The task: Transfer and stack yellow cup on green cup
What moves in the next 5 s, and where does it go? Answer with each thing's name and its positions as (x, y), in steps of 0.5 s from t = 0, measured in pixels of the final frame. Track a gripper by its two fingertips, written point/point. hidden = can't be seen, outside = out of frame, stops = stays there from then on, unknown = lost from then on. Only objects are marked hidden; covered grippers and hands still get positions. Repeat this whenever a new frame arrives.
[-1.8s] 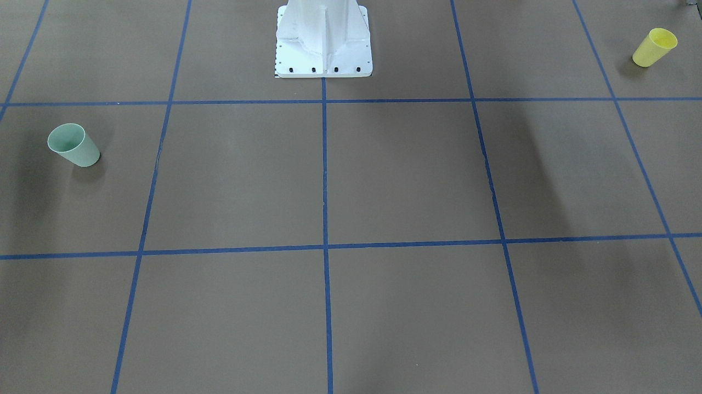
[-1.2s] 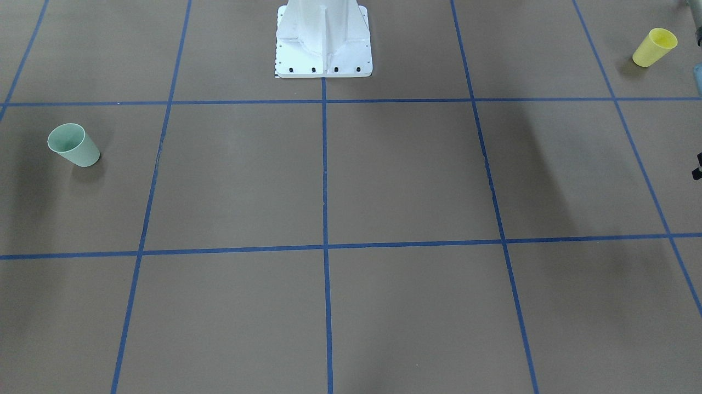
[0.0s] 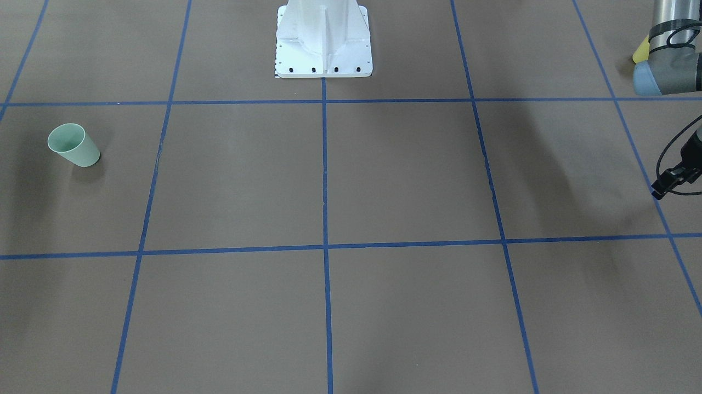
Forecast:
robot's left gripper: (686, 182)/(657, 197) (690, 162)/(679, 189) (685, 124)/(686, 156) (670, 74)/(687, 104) (642, 58)/(666, 80) (630, 54)/(657, 73) (642, 47)/(668, 65) (641, 44)/(666, 63) (638, 37)/(662, 56) (643, 34)/(666, 53) (655, 37)/(671, 52)
robot's right gripper: outside outside outside outside outside outside outside outside outside (0, 199)/outside (2, 197)/outside

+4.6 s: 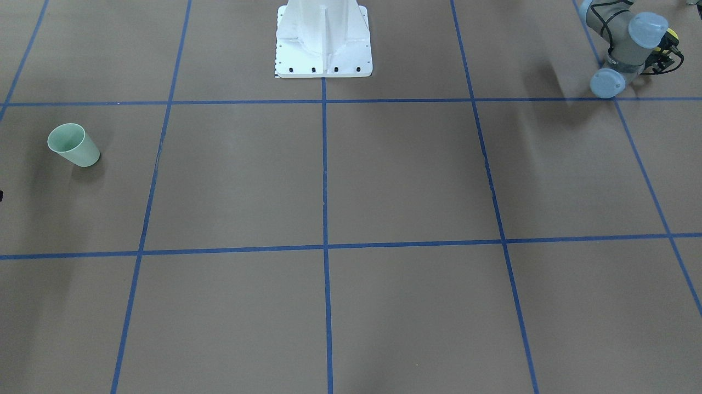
yellow cup: (657, 45) hidden hidden hidden hidden hidden hidden hidden (457, 277) (377, 241) (312, 201)
robot's left gripper: (645, 34)/(667, 52) (661, 38)/(677, 53) outside outside outside outside outside (641, 266)/(612, 278) (489, 294)/(456, 295) (383, 260)/(351, 252) (311, 221)/(282, 204)
robot's right gripper: (1, 198)/outside (2, 197)/outside (6, 196)/outside (10, 196)/outside (10, 199)/outside (12, 213)/outside (17, 222)/outside (43, 226)/outside (64, 237)/(18, 253) (128, 236)/(82, 254) (203, 216)/(159, 234)

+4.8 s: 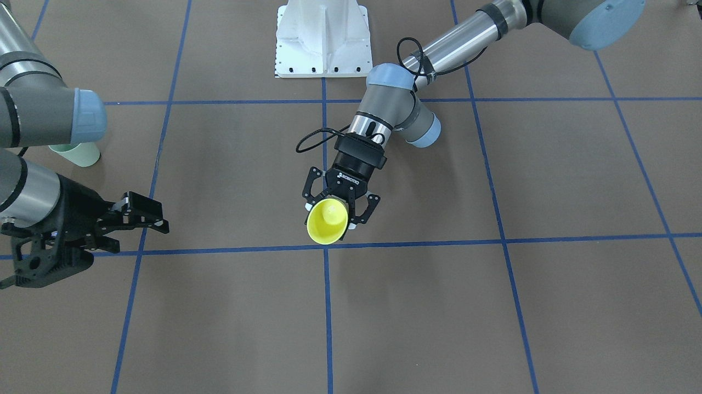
yellow cup: (328, 220) (296, 180) (285, 158) (284, 148) (283, 142) (281, 141) (280, 140) (279, 139) (278, 137) (278, 135) (265, 136)
robot's left gripper: (338, 239)/(308, 226) (295, 201)/(270, 181) (288, 183)/(267, 161) (287, 172)/(267, 150) (283, 167)/(263, 145) (281, 166)/(262, 143) (281, 165)/(261, 142) (280, 164)/(261, 141) (280, 164)/(261, 141) (279, 162)/(260, 139) (282, 159)/(256, 127)
robot's right gripper: (167, 228)/(121, 247) (230, 205)/(188, 223) (251, 188)/(211, 209) (267, 166)/(230, 190) (264, 156)/(231, 179) (270, 148)/(239, 171) (269, 150)/(249, 166) (270, 148)/(253, 161) (270, 146)/(256, 158) (265, 150)/(264, 151) (262, 147)/(261, 148)

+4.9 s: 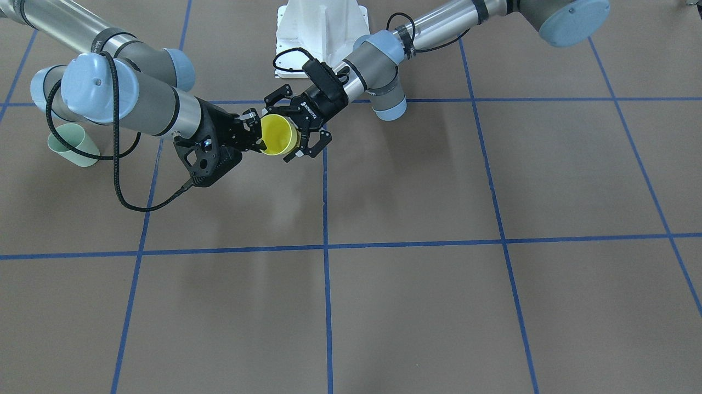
yellow cup: (278, 134) (222, 144) (167, 155) (111, 158) (52, 138) (49, 133) (52, 129) (60, 136) (68, 141) stops
robot's left gripper: (282, 159)/(256, 128) (280, 156)/(254, 123) (282, 156)/(256, 124) (319, 194)/(284, 168) (388, 270)/(345, 253) (441, 305)/(395, 296) (440, 304)/(396, 296) (458, 313)/(413, 305) (529, 323)/(483, 320) (612, 314)/(561, 310) (683, 273)/(635, 266)
robot's right gripper: (264, 148)/(262, 149) (241, 147)/(239, 148) (173, 164)/(171, 165) (81, 162)/(79, 163) (27, 138)/(26, 138) (15, 132)/(14, 132) (30, 129)/(29, 129) (36, 127)/(35, 127) (50, 130)/(25, 131) (49, 169)/(6, 170) (36, 204)/outside

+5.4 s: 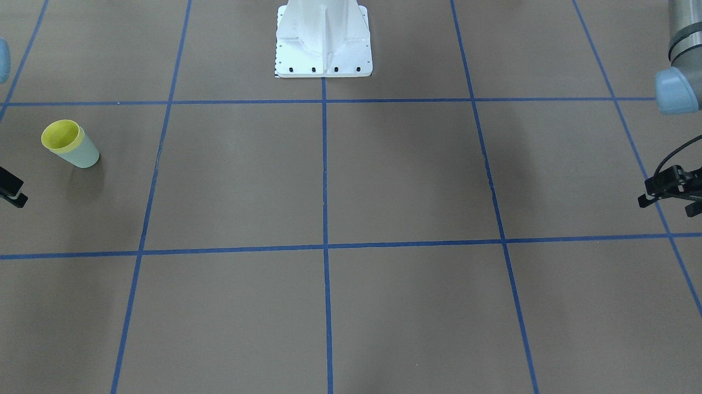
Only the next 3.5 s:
robot's left gripper: (686, 213)/(642, 204) outside/(676, 175) outside/(690, 154) stops
robot's right gripper: (22, 204)/outside outside outside outside outside outside stops

